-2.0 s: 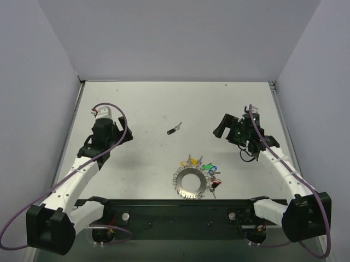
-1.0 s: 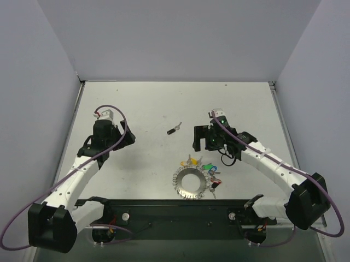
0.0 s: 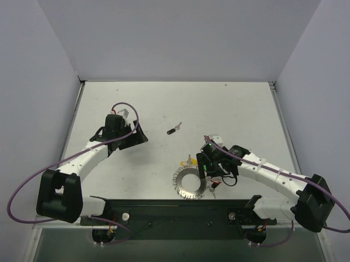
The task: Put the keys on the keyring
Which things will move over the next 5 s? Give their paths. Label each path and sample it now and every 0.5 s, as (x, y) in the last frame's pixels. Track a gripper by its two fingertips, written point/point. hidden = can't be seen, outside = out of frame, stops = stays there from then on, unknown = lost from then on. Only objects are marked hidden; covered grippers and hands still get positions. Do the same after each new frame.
large metal keyring disc with tagged keys: (191, 183) (191, 183) (191, 183) (191, 183) (191, 183) (191, 183) (191, 183) (190, 182) (185, 175) (178, 170) (174, 164)
robot's left gripper: (133, 144)/(147, 140) (134, 144)/(148, 140) (138, 145)/(151, 142) (142, 147)/(156, 144) (141, 147)/(155, 144) (141, 148)/(155, 145) (141, 148)/(155, 146) (140, 149)/(154, 146) (143, 142)/(156, 141) (153, 135)/(162, 140) (164, 139)/(167, 149)
robot's right gripper: (201, 176)/(217, 174) (201, 184)/(214, 182) (198, 169)/(212, 169) (185, 162)/(195, 161) (184, 164)/(192, 163) (184, 167)/(190, 166) (184, 169)/(186, 168) (183, 168)/(185, 167) (179, 159)/(180, 158) (178, 157)/(179, 156) (176, 152)/(176, 151)

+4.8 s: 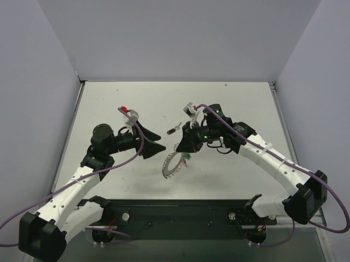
large metal keyring disc with tagged keys: (174, 163) (172, 168) (170, 172) (175, 174) (176, 178) (174, 175) (176, 169) (177, 166) (174, 165) (171, 168) (169, 176)
robot's left gripper: (161, 137)/(165, 147) (170, 147)/(171, 154) (174, 150)/(173, 156) (177, 153)/(176, 156) (177, 159)/(177, 161) (178, 159)/(178, 159) (178, 156)/(178, 156) (174, 150)/(174, 150) (172, 148)/(172, 148) (171, 148)/(171, 148) (167, 166)/(167, 166)
robot's right gripper: (177, 150)/(178, 149) (175, 156)/(175, 154) (176, 159)/(176, 158) (177, 161)/(178, 159) (178, 160)/(178, 158) (178, 159)/(179, 158) (183, 149)/(192, 135) (177, 146)/(182, 135) (174, 149)/(176, 140) (174, 148)/(177, 139) (181, 140)/(189, 130)

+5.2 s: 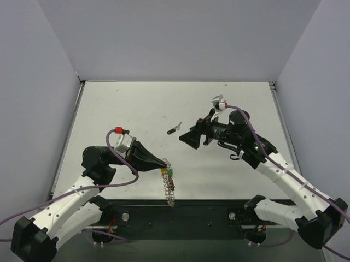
large metal keyring disc with tagged keys: (168, 182) (163, 163) (159, 159) (155, 155) (156, 152) (156, 153) (154, 155) (152, 154) (155, 155) stops
key with black tag: (174, 129) (174, 129) (174, 129) (174, 129) (174, 129) (174, 129) (173, 129) (175, 136) (183, 149) stops
robot's left gripper: (166, 164)/(166, 164) (155, 145)/(155, 145) (150, 145)/(150, 145) (146, 141)/(146, 141) (147, 141)/(147, 141) stops
robot's right gripper: (180, 137)/(190, 128) (178, 131)/(191, 127) (173, 127)/(186, 124) (175, 118)/(189, 118) (175, 119)/(186, 121) (172, 127)/(182, 128) (173, 128)/(177, 129) (176, 135)/(177, 135) (186, 144)/(188, 143) (178, 145)/(188, 142) (180, 150)/(187, 147)

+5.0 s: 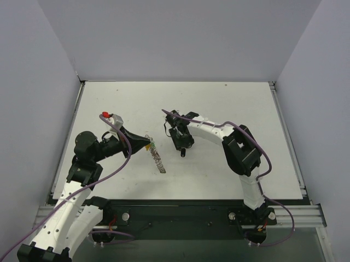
large metal keyring disc with tagged keys: (156, 155) (154, 155) (154, 155) (155, 154) (156, 155) (160, 157) (165, 169) (166, 167) (170, 170) (172, 169) (169, 168)
key with black tag: (183, 149) (184, 149) (184, 148) (185, 145) (186, 142) (182, 139) (176, 151) (174, 156) (174, 156) stops
robot's left gripper: (150, 140)/(150, 140) (150, 140)/(150, 140) (150, 140)/(150, 140) (150, 140)/(150, 140) (149, 140)/(149, 140) (157, 145)/(157, 145) (164, 153)/(164, 153) (166, 153)/(166, 153) stops
robot's right gripper: (180, 150)/(187, 147) (182, 149)/(185, 147) (183, 147)/(185, 147) (185, 144)/(186, 143) (186, 140)/(188, 139) (183, 136)/(184, 135) (175, 149)/(176, 148) (175, 153)/(175, 151) (173, 154)/(174, 152) stops

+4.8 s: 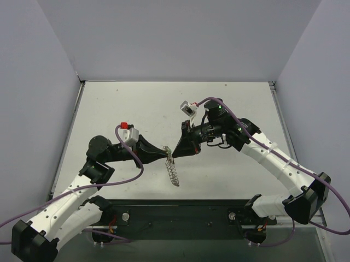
large metal keyring disc with tagged keys: (171, 166) (168, 170) (170, 170) (173, 167) (172, 166) (169, 158) (173, 155) (175, 155) (176, 156) (175, 161) (173, 165)
key with black tag: (172, 158) (173, 159) (174, 159) (174, 158) (174, 156) (173, 149) (174, 145) (173, 143) (174, 145) (173, 151) (173, 154)
robot's left gripper: (167, 154)/(167, 154) (167, 155)/(167, 155) (168, 155)/(168, 155) (169, 153)/(169, 153) (170, 151)/(170, 151) (171, 143)/(171, 143) (171, 140)/(171, 140) (170, 141)/(170, 141) (172, 144)/(172, 144) (171, 151)/(171, 151) (170, 150)/(170, 150)
robot's right gripper: (172, 156)/(172, 155) (172, 156)/(172, 155) (172, 155)/(172, 154) (172, 154)/(172, 153) (172, 152)/(173, 151) (170, 146)/(170, 144) (169, 145)/(170, 142) (175, 149)/(178, 140) (178, 143)/(181, 133) (180, 133)/(181, 131) (177, 149)/(177, 148)

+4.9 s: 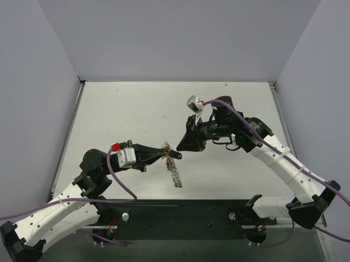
large metal keyring disc with tagged keys: (173, 165) (173, 162) (175, 161) (174, 163) (173, 162) (175, 163) (178, 171) (175, 176) (177, 175) stops
key with black tag: (173, 154) (173, 152) (174, 154) (174, 154) (168, 156) (168, 158) (170, 164) (170, 166) (170, 166) (170, 165) (168, 162)
robot's left gripper: (170, 150)/(170, 150) (169, 147)/(169, 147) (171, 148)/(171, 148) (170, 149)/(170, 149) (170, 147)/(170, 147) (170, 149)/(170, 149) (172, 159)/(172, 159) stops
robot's right gripper: (177, 149)/(177, 147) (180, 159)/(180, 158) (183, 150)/(184, 149) (179, 151)/(180, 149) (178, 163)/(178, 161) (180, 159)/(180, 155) (183, 159)/(182, 150) (178, 164)/(176, 155) (175, 162)/(174, 156) stops

